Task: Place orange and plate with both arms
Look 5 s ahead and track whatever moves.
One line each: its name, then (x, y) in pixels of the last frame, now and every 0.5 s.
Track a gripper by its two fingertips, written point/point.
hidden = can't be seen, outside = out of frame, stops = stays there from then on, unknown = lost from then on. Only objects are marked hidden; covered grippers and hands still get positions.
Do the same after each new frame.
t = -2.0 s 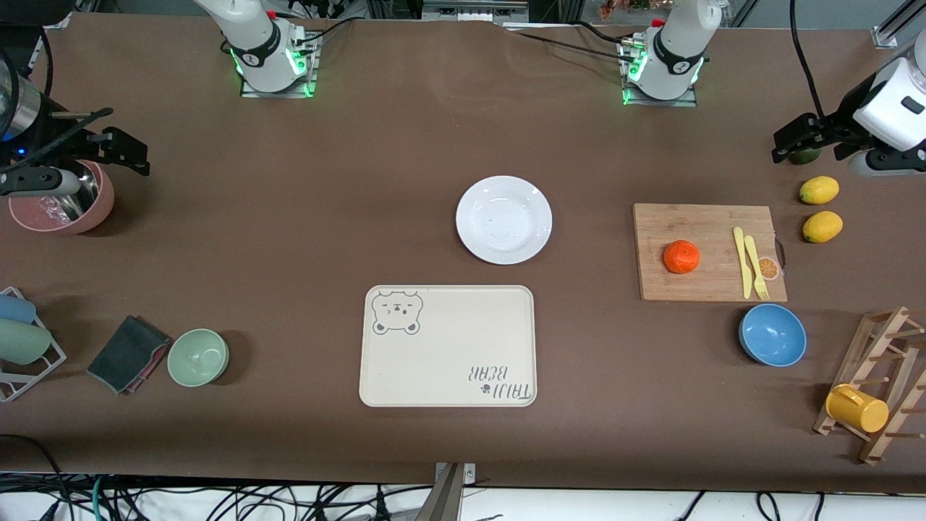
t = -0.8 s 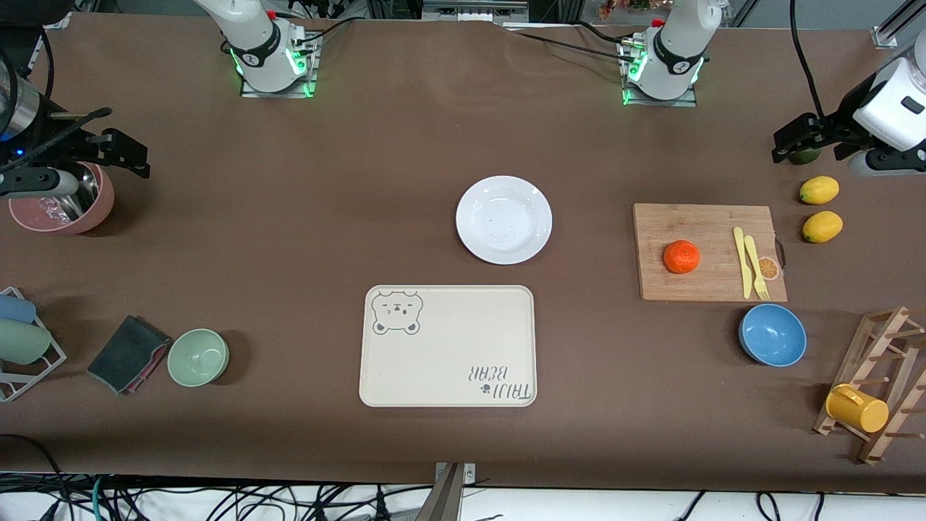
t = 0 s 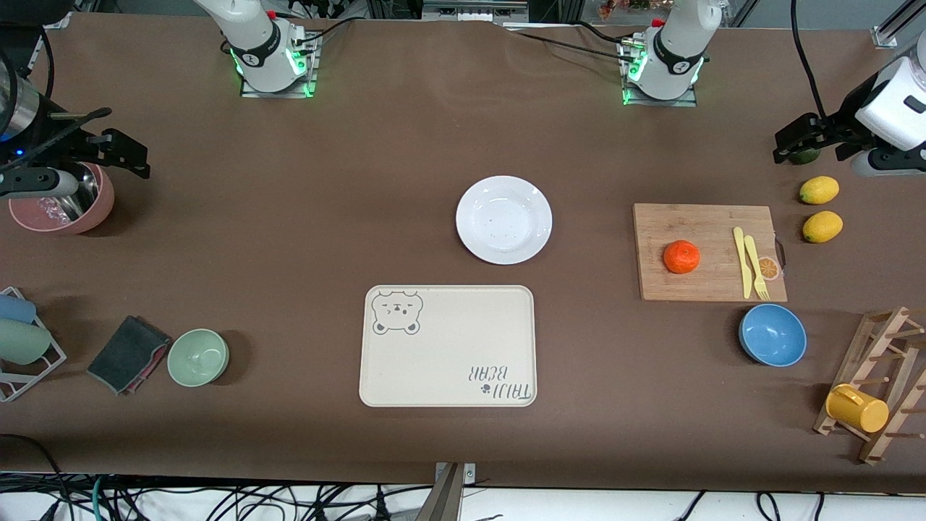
orange: (681, 256) (681, 256) (681, 256) (681, 256) (681, 256) (677, 257) (671, 258) (666, 259) (617, 245) (554, 226) (512, 215)
robot's left gripper: (777, 157)/(835, 155) (778, 157)/(835, 155) (771, 175)/(826, 173) (728, 237)/(776, 235) (689, 259)/(729, 258) (668, 257)/(706, 257) (667, 263)/(697, 263) (666, 266)/(694, 267) (579, 246)/(607, 248) (511, 222)/(538, 222) (497, 217)/(523, 216)

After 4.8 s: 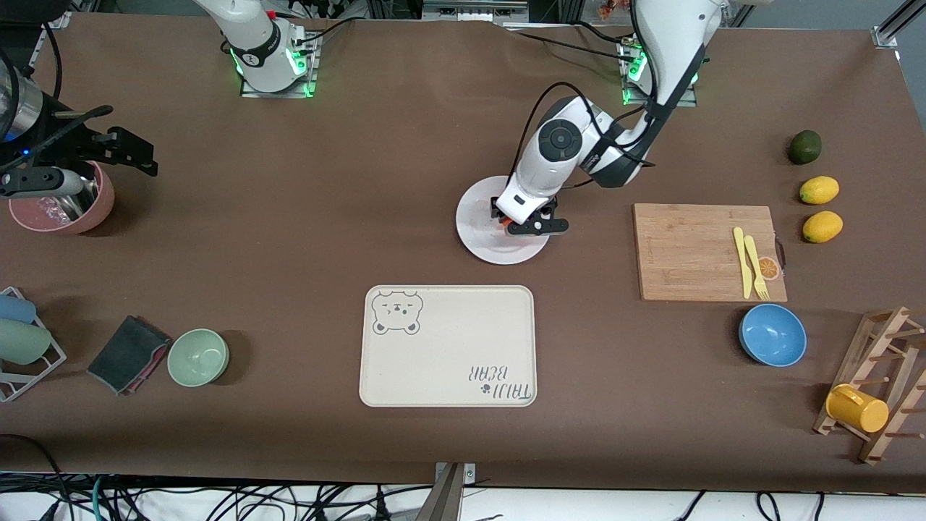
robot's left gripper: (501, 218)/(527, 216) (494, 220)/(529, 218) (549, 242)/(587, 231) (653, 242)/(697, 232) (744, 201)/(797, 191) stops
robot's right gripper: (96, 174)/(153, 171) (96, 173)/(153, 171) (98, 173)/(155, 170) (156, 175)/(210, 166) (256, 204)/(299, 189) (359, 242)/(392, 233) (433, 246)/(460, 240) (443, 245)/(465, 235) (457, 238)/(476, 227) (462, 234)/(475, 227) (470, 228)/(472, 228)

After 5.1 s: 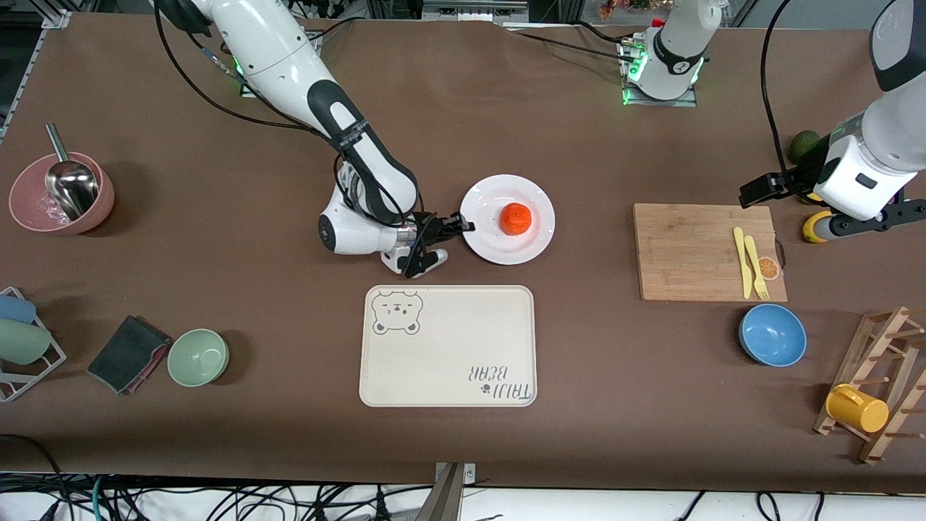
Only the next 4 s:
orange: (515, 219) (509, 243) (458, 302) (464, 334) stops
white plate: (508, 219) (499, 243) (447, 299) (454, 329) (454, 335) stops
robot's right gripper: (470, 228)/(472, 228) (466, 243)/(467, 242) (405, 299)/(406, 299) (414, 327)/(415, 327) (411, 333)/(417, 331) (356, 323)/(382, 307) (282, 300)/(323, 283) (184, 250)/(237, 240) (74, 216)/(135, 214)

